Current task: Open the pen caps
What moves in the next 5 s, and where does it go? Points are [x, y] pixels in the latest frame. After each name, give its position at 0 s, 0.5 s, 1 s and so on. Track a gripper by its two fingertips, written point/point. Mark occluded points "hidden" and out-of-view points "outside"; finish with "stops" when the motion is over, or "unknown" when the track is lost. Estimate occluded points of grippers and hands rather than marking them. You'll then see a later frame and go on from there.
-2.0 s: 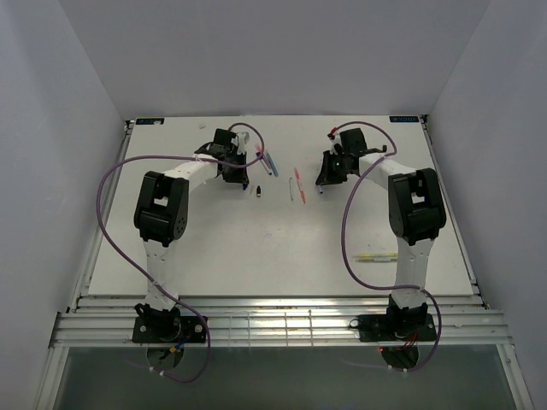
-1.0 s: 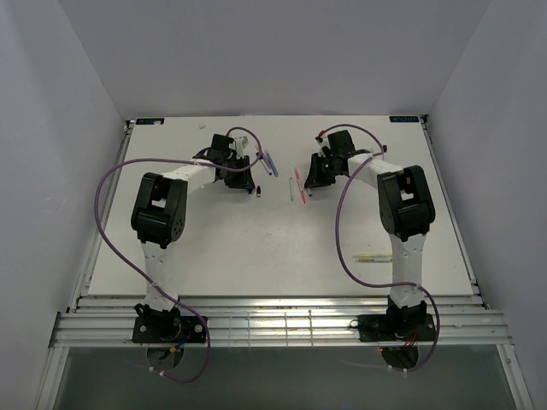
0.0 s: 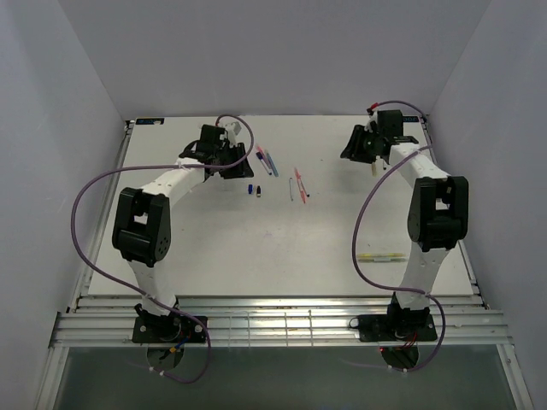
yellow highlighter: [373, 163] [373, 163] [373, 163] [365, 163] [320, 180] [283, 200] [271, 207] [268, 209] [268, 211] [269, 208] [302, 199]
pale yellow highlighter cap: hidden hidden hidden [357, 154] [316, 170] [276, 188] [264, 196] [261, 198] [261, 199] [259, 195] [248, 176]
robot's left gripper: [246, 175]/[253, 174] [251, 170]/[259, 169] [255, 178]/[263, 176] [256, 181]/[263, 179] [252, 184]/[261, 181] [254, 196]/[262, 191] [260, 195]/[268, 190] [264, 193]/[266, 192] [265, 194]/[267, 193] [259, 188]/[261, 186] [244, 170]/[246, 168]
robot's right gripper: [341, 156]/[349, 158] [363, 152]/[372, 155] [371, 165]/[379, 166] [370, 166]/[370, 166] [307, 182]/[307, 182] [281, 207]/[282, 207] [271, 212]/[271, 212] [268, 211]/[268, 211] [262, 209]/[266, 207] [262, 208]/[263, 207] [297, 205]/[298, 205]

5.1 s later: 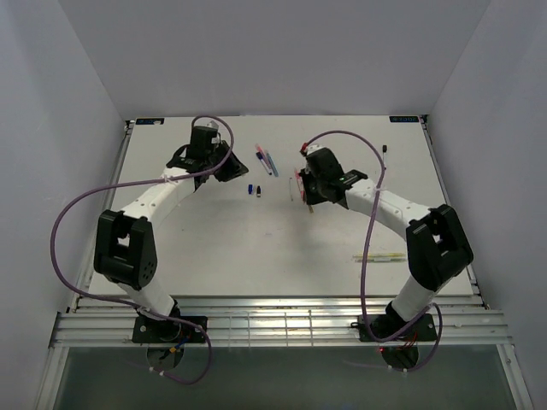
yellow highlighter: [307, 197] [320, 182] [315, 182] [314, 182] [305, 185] [305, 185] [305, 185] [305, 185] [305, 185] [305, 185] hidden
pale yellow highlighter cap: [246, 173] [241, 189] [241, 183] [245, 185] [245, 186] [245, 185] [245, 185] hidden hidden hidden hidden
white marker with black end: [385, 158] [385, 158] [385, 158] [385, 158] [385, 158] [385, 158] [385, 158] [385, 158] [381, 153] [330, 176] [308, 193]
black marker cap: [385, 149] [385, 149] [385, 149] [385, 149] [385, 149] hidden hidden [385, 149] [381, 145] [327, 165] [303, 181]
robot's left gripper: [244, 172]/[246, 170] [239, 190]/[242, 190] [240, 184]/[243, 184] [242, 186]/[248, 184] [239, 188]/[248, 185] [229, 169]/[243, 164] [244, 178]/[255, 173] [245, 187]/[256, 182] [244, 194]/[255, 189] [244, 199]/[255, 194] [252, 203]/[262, 197]
robot's right gripper: [305, 198]/[306, 198] [318, 183]/[319, 183] [312, 181]/[313, 181] [311, 182]/[313, 182] [306, 181]/[311, 181] [355, 152]/[365, 155] [383, 156]/[395, 160] [384, 161]/[391, 163] [381, 158]/[382, 158] [334, 179]/[335, 179] [293, 213]/[294, 212]

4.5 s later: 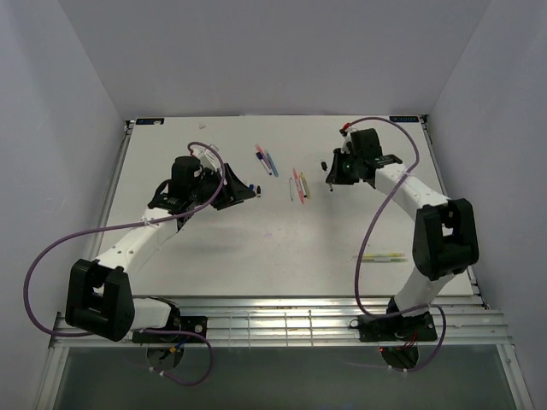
white marker with black end: [327, 177] [307, 193] [286, 210] [277, 217] [276, 218] [275, 215] [274, 204] [277, 198] [298, 208] [321, 190] [321, 185]
black marker cap: [324, 166] [301, 182] [279, 198] [269, 205] [269, 205] [268, 201] [267, 191] [261, 181] [230, 176] [226, 187] [230, 187]
robot's left gripper: [244, 199]/[255, 194] [253, 204]/[263, 197] [264, 207]/[274, 199] [267, 203]/[274, 197] [271, 201]/[271, 201] [271, 202]/[271, 202] [271, 184]/[271, 184] [264, 182]/[265, 182] [228, 170]/[229, 170] [224, 185]/[225, 185] [231, 187]/[232, 186]
robot's right gripper: [329, 181]/[330, 181] [292, 213]/[293, 212] [279, 217]/[280, 216] [275, 218]/[276, 218] [274, 218]/[275, 218] [269, 218]/[271, 217] [275, 200]/[276, 199] [269, 197]/[270, 197] [294, 212]/[295, 212] [321, 188]/[322, 188] [317, 184]/[317, 184]

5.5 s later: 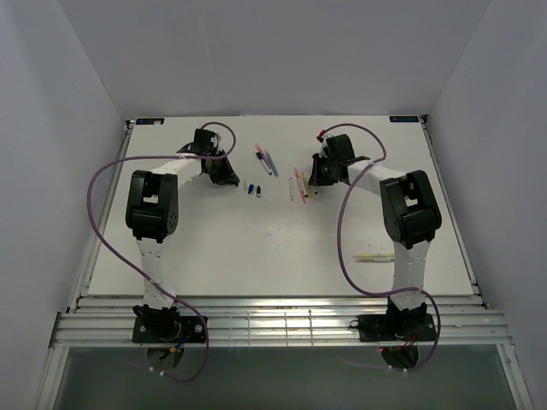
robot's left gripper: [237, 182]/[238, 181] [237, 183]/[243, 180] [237, 183]/[243, 179] [234, 183]/[242, 179] [229, 184]/[239, 179] [224, 178]/[235, 173] [223, 190]/[234, 185] [226, 199]/[236, 193] [226, 198]/[236, 193] [226, 203]/[236, 198] [226, 204]/[236, 199]
robot's right gripper: [311, 183]/[312, 183] [307, 183]/[311, 183] [307, 182]/[311, 182] [307, 182]/[312, 182] [307, 182]/[312, 182] [306, 165]/[317, 165] [282, 159]/[291, 157] [271, 164]/[280, 161] [271, 170]/[280, 167] stops

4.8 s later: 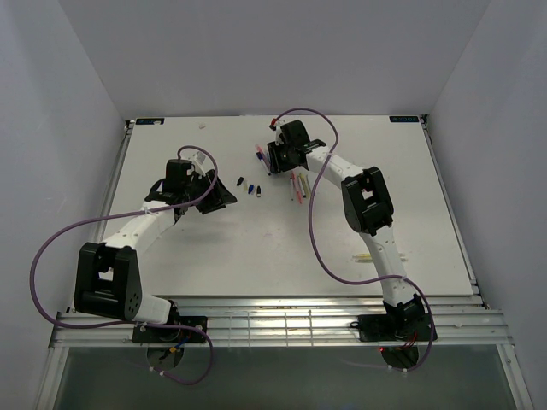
light blue highlighter: [272, 163] [272, 163] [276, 161] [285, 155] [274, 181] [263, 205] [259, 208] stops
light blue highlighter cap: [267, 153] [267, 153] [271, 152] [279, 145] [267, 170] [254, 193] [251, 198] [251, 198] hidden hidden hidden
robot's left gripper: [226, 204]/[236, 199] [226, 205]/[236, 199] [227, 206]/[237, 201] [231, 206]/[241, 200] [242, 188]/[250, 180] [246, 200]/[253, 191] [249, 201]/[256, 192] [253, 197]/[255, 196] [253, 199]/[254, 198] [251, 199]/[253, 197] [249, 194]/[250, 193]
robot's right gripper: [272, 170]/[279, 168] [274, 169]/[279, 168] [279, 168]/[280, 167] [289, 161]/[291, 161] [276, 212]/[277, 211] [266, 213]/[267, 212] [262, 214]/[263, 213] [260, 214]/[262, 213] [250, 205]/[255, 203] stops

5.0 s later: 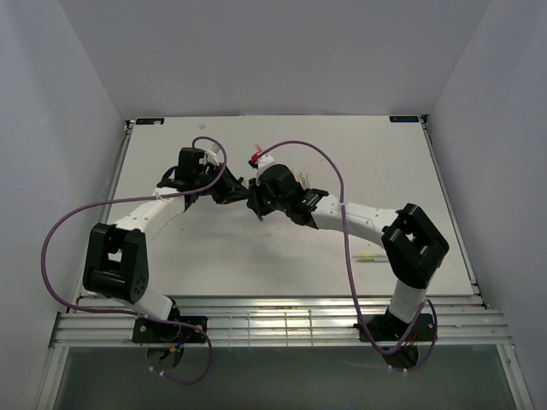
light blue highlighter: [256, 209] [263, 220] [273, 225] [287, 206] [321, 179] [328, 179] [323, 182] [317, 185] stops
robot's left gripper: [248, 194]/[250, 193] [250, 191]/[251, 190] [222, 174]/[223, 172] [226, 181]/[227, 180] [227, 174]/[228, 173] [236, 179]/[237, 178] [239, 184]/[243, 182] [237, 188]/[244, 185] [229, 184]/[236, 181] [225, 179]/[233, 175] [224, 185]/[232, 181]
robot's right gripper: [250, 204]/[251, 203] [251, 202]/[253, 201] [267, 224]/[268, 224] [279, 207]/[280, 207] [317, 174]/[318, 174] [326, 179]/[327, 179] [319, 180]/[320, 180] [312, 180]/[318, 180] [300, 164]/[307, 163] [268, 165]/[274, 162] [263, 174]/[269, 172]

